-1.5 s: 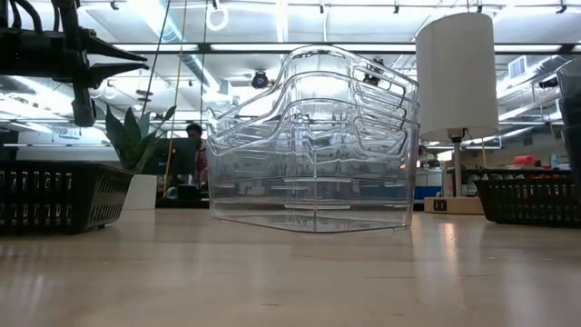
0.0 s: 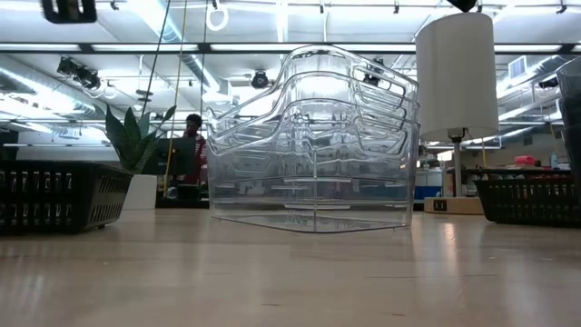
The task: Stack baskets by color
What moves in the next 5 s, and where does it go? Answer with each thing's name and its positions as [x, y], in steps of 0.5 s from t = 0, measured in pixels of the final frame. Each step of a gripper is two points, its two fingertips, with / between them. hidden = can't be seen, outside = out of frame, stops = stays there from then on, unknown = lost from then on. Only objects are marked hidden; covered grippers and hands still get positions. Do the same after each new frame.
black slotted plastic basket: hidden hidden hidden hidden hidden hidden hidden [44, 83] [57, 133] [58, 173] [58, 187]
robot's left gripper: outside outside outside outside outside outside outside [32, 98]/[32, 98] [66, 135]/[66, 135] [67, 162]/[64, 162] [62, 158]/[52, 151]
robot's right gripper: outside outside outside/[414, 4] outside/[412, 5] outside outside outside outside outside outside [443, 42]/[441, 51]

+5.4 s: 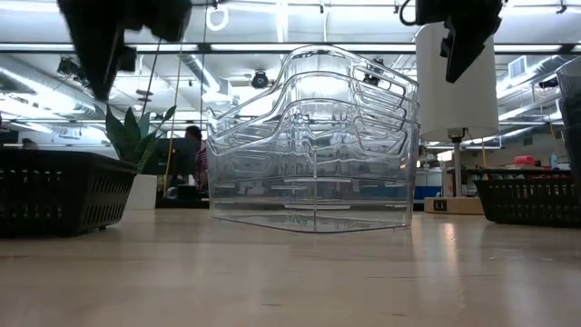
black slotted plastic basket: [536, 201] [536, 201] [536, 201] [536, 201] [536, 201] [527, 201] [494, 178] [448, 119] [402, 60] [398, 34] [393, 32]
robot's left gripper: [103, 101]/[102, 89] [170, 34]/[172, 19] [179, 26]/[182, 11] outside outside outside outside outside outside outside outside
robot's right gripper: [453, 75]/[450, 82] [461, 102]/[456, 107] [495, 149]/[483, 153] [501, 176]/[483, 180] [489, 187]/[470, 190] [482, 197]/[465, 199] [474, 199]/[473, 200] [446, 132]/[446, 132] [420, 85]/[420, 85] [422, 62]/[422, 63] [425, 60]/[425, 61]

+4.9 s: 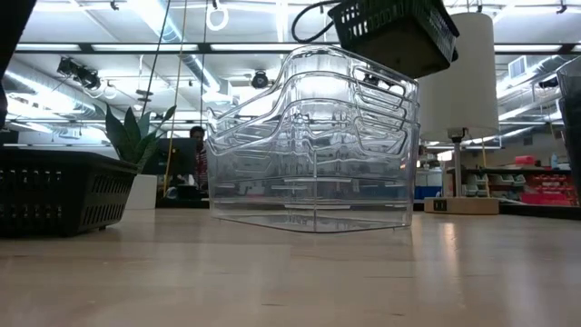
black slotted plastic basket: [394, 32] [391, 35] [388, 32] [388, 31] [388, 32] [389, 36] [389, 36] [387, 30] [374, 14] [339, 3] hidden
robot's left gripper: outside outside [352, 2]/outside [353, 6]/outside outside [364, 7]/outside [368, 22]/[366, 10] [360, 20]/[360, 19] outside outside outside
robot's right gripper: [425, 60]/[425, 60] [426, 64]/[426, 64] [423, 62]/[424, 62] [425, 59]/[425, 60] [424, 65]/[424, 65] [422, 67]/[423, 68] [423, 68]/[423, 69] [422, 65]/[422, 66] [403, 63]/[409, 77] outside/[376, 23] outside

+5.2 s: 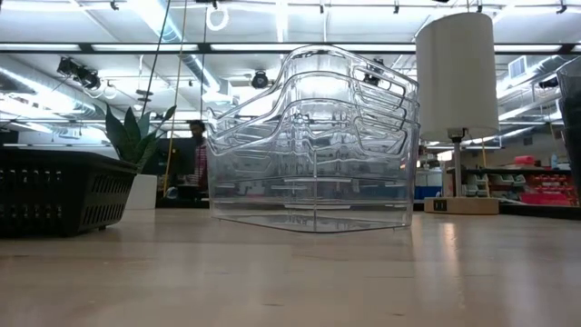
black slotted plastic basket: hidden hidden [57, 51] [58, 91] [46, 121] [50, 160] [53, 177] stops
robot's left gripper: outside outside [91, 20]/[92, 20] [120, 86]/[121, 86] [95, 133]/[97, 133] [86, 126]/[125, 124] outside outside outside outside outside
robot's right gripper: outside outside/[411, 3] outside/[402, 20] outside outside outside outside [464, 13]/[458, 38] [451, 47]/[448, 65] [441, 70]/[439, 87] [441, 64]/[439, 79]

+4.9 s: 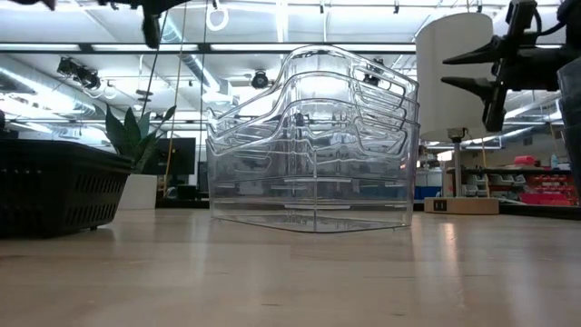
robot's left gripper: outside [175, 22]/[175, 22] [161, 57]/[161, 57] [160, 79]/[160, 79] [157, 90]/[157, 90] [157, 93]/[157, 92] [157, 93]/[157, 93] [156, 96]/[156, 96] [153, 116]/[151, 114] stops
robot's right gripper: [440, 66]/[438, 81] [441, 70]/[440, 83] [441, 74]/[440, 87] [441, 93]/[441, 96] [436, 102]/[436, 102] [436, 98]/[436, 98] [439, 106]/[439, 106] [440, 115]/[440, 117] stops

